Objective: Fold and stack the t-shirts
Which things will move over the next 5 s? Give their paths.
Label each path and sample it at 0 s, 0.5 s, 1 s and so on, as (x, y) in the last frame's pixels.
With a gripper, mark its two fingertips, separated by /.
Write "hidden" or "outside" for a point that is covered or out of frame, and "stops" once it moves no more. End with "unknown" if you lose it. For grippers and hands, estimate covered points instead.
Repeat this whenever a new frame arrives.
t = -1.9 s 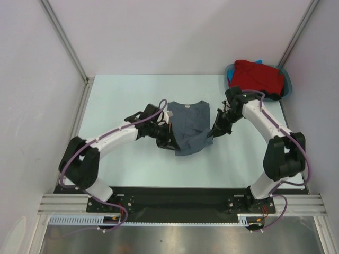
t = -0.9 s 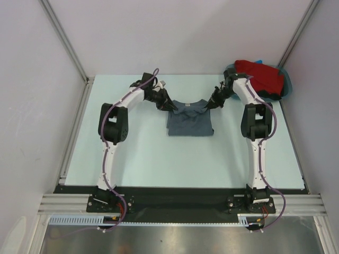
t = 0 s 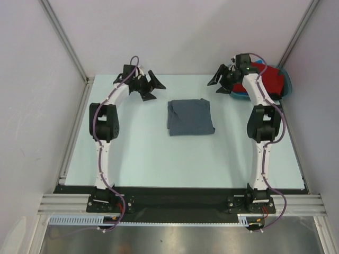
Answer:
robot's left gripper: (157, 98)/(166, 88) (167, 98)/(176, 90) (176, 102)/(180, 89) (179, 103)/(183, 90) (174, 104)/(182, 93) (162, 120)/(175, 114) (170, 114)/(175, 111) (172, 113)/(175, 112) (172, 117)/(174, 116) stops
robot's right gripper: (208, 85)/(216, 92) (199, 96)/(199, 96) (194, 101)/(194, 101) (201, 107)/(201, 107) (204, 107)/(204, 107) (205, 97)/(205, 97) (206, 96)/(206, 96) (206, 97)/(206, 97) (206, 98)/(206, 98) (205, 98)/(205, 98) (198, 111)/(198, 111)

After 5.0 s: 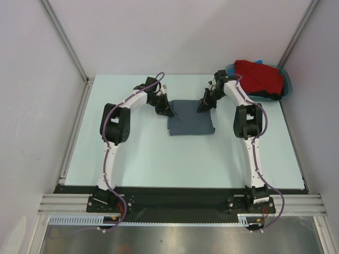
robot's left gripper: (174, 116)/(174, 116) (174, 117)/(174, 117) (173, 109)/(173, 109) (167, 116)/(167, 116) (154, 118)/(167, 111) (165, 99)/(175, 91) (169, 104)/(173, 100) (169, 107)/(172, 105) (172, 109)/(173, 108) (171, 108)/(173, 106) (172, 104)/(174, 102)

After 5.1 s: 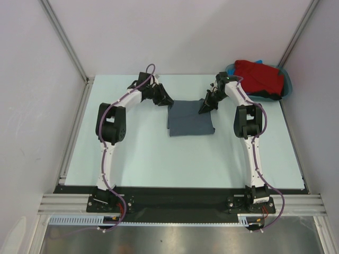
robot's left gripper: (172, 104)/(174, 102) (174, 103)/(175, 102) (170, 97)/(171, 96) (169, 98)/(170, 97) (171, 101)/(172, 101) (172, 106)/(174, 105) (174, 106)/(176, 105) (177, 108)/(177, 108) (174, 106)/(174, 106) (168, 104)/(173, 101) (171, 104)/(175, 101)

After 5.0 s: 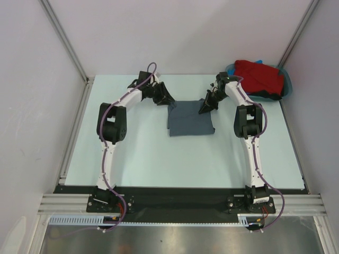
robot's left gripper: (171, 104)/(175, 101) (174, 107)/(177, 105) (177, 107)/(180, 104) (180, 106)/(180, 106) (171, 100)/(171, 100) (155, 100)/(166, 93) (159, 107)/(170, 101) (164, 110)/(176, 103) (169, 109)/(179, 100) (178, 109)/(186, 100) (177, 113)/(185, 104)
robot's right gripper: (200, 113)/(200, 113) (200, 113)/(200, 113) (200, 113)/(200, 113) (200, 113)/(200, 113) (200, 113)/(200, 113) (200, 114)/(200, 114) (206, 111)/(209, 113) (215, 110)/(215, 110) (211, 110)/(211, 110) stops

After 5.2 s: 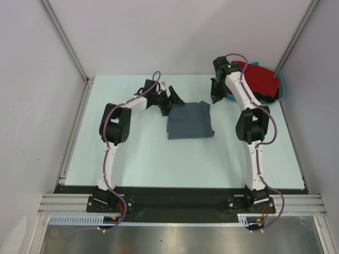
gray-blue t-shirt: (190, 121) (190, 122) (181, 124) (176, 124) (176, 124) (176, 124) (176, 124) (176, 124) (177, 124) stops
robot's left gripper: (177, 113)/(185, 105) (178, 114)/(178, 114) (163, 118)/(163, 118) (153, 117)/(165, 109) (146, 120)/(159, 112) (144, 142)/(160, 135) (156, 137)/(160, 135) (153, 138)/(153, 138) (151, 140)/(151, 140) (158, 135)/(158, 135) (163, 135)/(163, 135)
robot's right gripper: (214, 103)/(214, 103) (221, 97)/(222, 97) (218, 100)/(219, 101) (208, 106)/(211, 107) (202, 117)/(205, 118) (203, 126)/(203, 126) (207, 121)/(207, 121) (208, 121)/(208, 121) (208, 122)/(208, 122) (205, 124)/(205, 124) (202, 132)/(202, 132)

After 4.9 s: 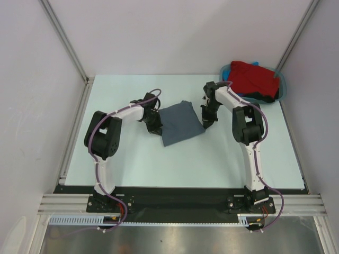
robot's left gripper: (163, 135)/(163, 135) (165, 131)/(165, 131) (151, 131)/(151, 131) (151, 118)/(151, 118) (153, 115)/(153, 115) (157, 114)/(157, 114) (165, 110)/(165, 110) (167, 109)/(167, 109) (157, 108)/(157, 108) (172, 101)/(172, 101) (169, 117)/(169, 117)
robot's right gripper: (203, 131)/(203, 131) (194, 142)/(194, 142) (214, 128)/(214, 128) (210, 119)/(210, 119) (204, 116)/(204, 116) (195, 118)/(195, 118) (195, 118)/(195, 118) (191, 120)/(191, 120) (210, 116)/(210, 116) (204, 121)/(204, 121) (202, 122)/(202, 122)

